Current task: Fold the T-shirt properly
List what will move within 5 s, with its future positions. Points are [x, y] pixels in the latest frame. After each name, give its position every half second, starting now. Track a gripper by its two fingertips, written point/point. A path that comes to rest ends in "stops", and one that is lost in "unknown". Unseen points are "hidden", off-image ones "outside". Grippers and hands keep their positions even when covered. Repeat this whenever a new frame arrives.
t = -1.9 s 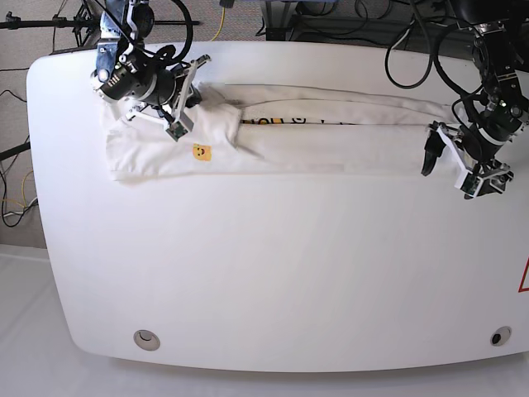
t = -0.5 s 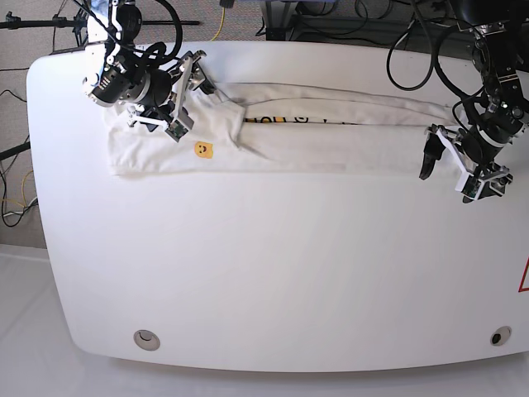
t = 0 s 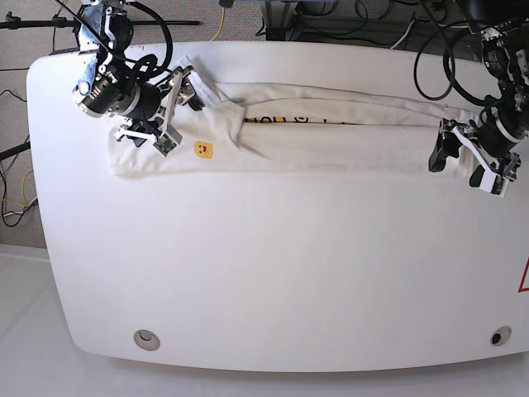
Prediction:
robot's left gripper: [469, 187]/[433, 172] [444, 167]/[424, 158] [427, 162]/[426, 162] [424, 150]/[423, 150] [418, 152]/[416, 151] [428, 147]/[425, 146] [425, 141]/[425, 141] [442, 160]/[440, 159] [458, 164]/[430, 157] [485, 165]/[462, 161] [483, 155]/[458, 153]
robot's right gripper: [200, 108]/[175, 129] [201, 110]/[182, 124] [211, 126]/[208, 128] [207, 127]/[204, 129] [210, 125]/[207, 127] [206, 127]/[202, 129] stops

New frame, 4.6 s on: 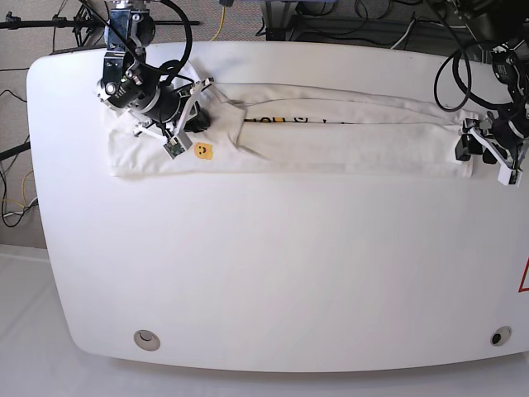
white T-shirt with yellow smiley print: [274, 131] [274, 131] [274, 131] [274, 131] [272, 131] [269, 132] [263, 132] [249, 133] [238, 133] [234, 133] [232, 132]
robot's left gripper: [484, 163]/[460, 160] [482, 155]/[457, 153] [471, 152]/[446, 149] [457, 151]/[448, 149] [442, 150]/[436, 148] [435, 155]/[433, 154] [423, 165]/[421, 164] [382, 170]/[380, 168] [344, 174]/[341, 172] [316, 175]/[313, 173] [299, 172]/[296, 170]

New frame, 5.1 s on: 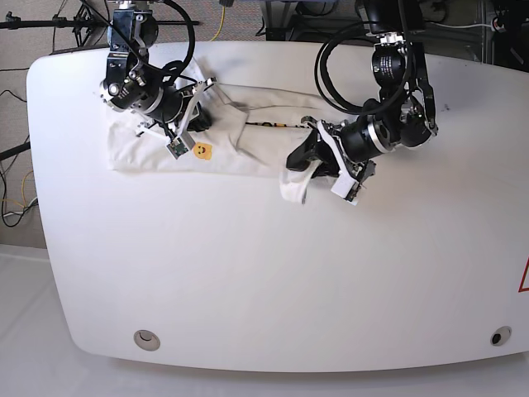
robot's left gripper: [299, 174]/[292, 169] [288, 182]/[262, 159] [275, 193]/[248, 166] [274, 193]/[249, 168] [323, 180]/[296, 152] [318, 178]/[293, 146] [319, 150]/[297, 124] [317, 163]/[294, 134] [322, 151]/[301, 122] [314, 133]/[293, 104] [290, 121]/[272, 90]

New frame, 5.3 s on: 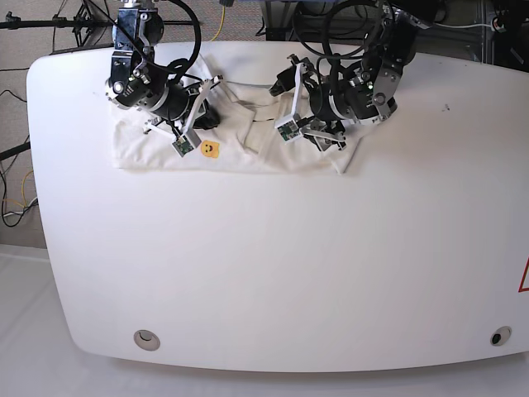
white T-shirt with yellow smiley print: [234, 127] [234, 127] [234, 127] [234, 127] [228, 123] [223, 118] [222, 117] [224, 119] [222, 118] [218, 117] [217, 116]
robot's left gripper: [292, 128]/[274, 96] [297, 130]/[279, 98] [287, 123]/[280, 110] [284, 115]/[283, 114] [270, 112]/[269, 111] [250, 100]/[249, 99] [252, 107]/[252, 105] [264, 118]/[263, 117] [248, 118]/[247, 117] [235, 115]/[234, 114] [217, 97]/[216, 96]

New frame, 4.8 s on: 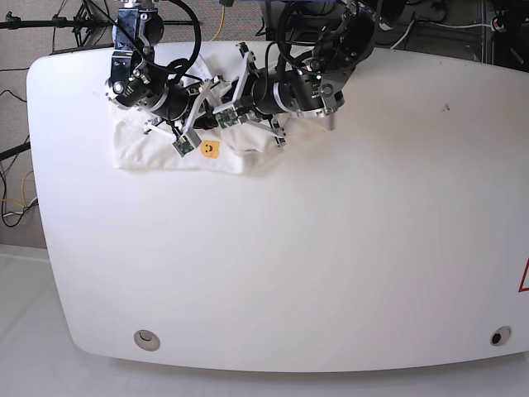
robot's left gripper: [224, 104]/[223, 103] [215, 98]/[214, 97] [220, 100]/[220, 99] [225, 107]/[224, 106] [218, 125]/[209, 97] [218, 133]/[207, 98] [221, 139]/[208, 103] [299, 167]/[277, 137] [327, 139]/[304, 112] [327, 128]/[304, 101] [332, 130]/[310, 103]

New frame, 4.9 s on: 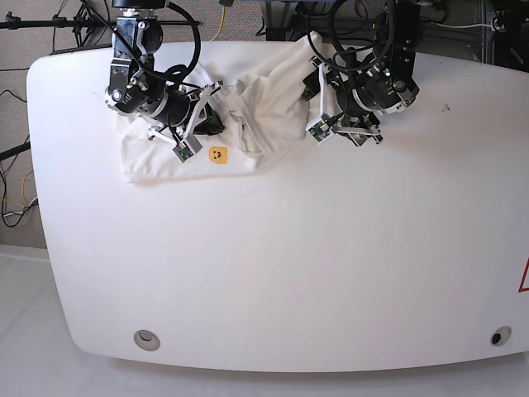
white T-shirt with yellow smiley print: [222, 118] [222, 119] [222, 120] [222, 123] [221, 124] [218, 125] [210, 130] [200, 135] [212, 144] [216, 147] [220, 145]
robot's left gripper: [328, 128]/[306, 102] [341, 148]/[319, 121] [341, 145]/[319, 118] [322, 146]/[301, 118] [313, 106]/[313, 106] [311, 100]/[311, 100] [291, 112]/[291, 112] [294, 125]/[294, 125] [315, 147]/[315, 147] [320, 166]/[320, 166] [320, 176]/[320, 176]
robot's right gripper: [216, 127]/[215, 128] [216, 127]/[215, 128] [216, 132]/[214, 133] [214, 137]/[212, 138] [212, 138]/[210, 139] [212, 138]/[210, 139] [212, 139]/[210, 140] [185, 146]/[184, 147] [169, 145]/[167, 145] [173, 134]/[172, 134] [180, 121]/[179, 122]

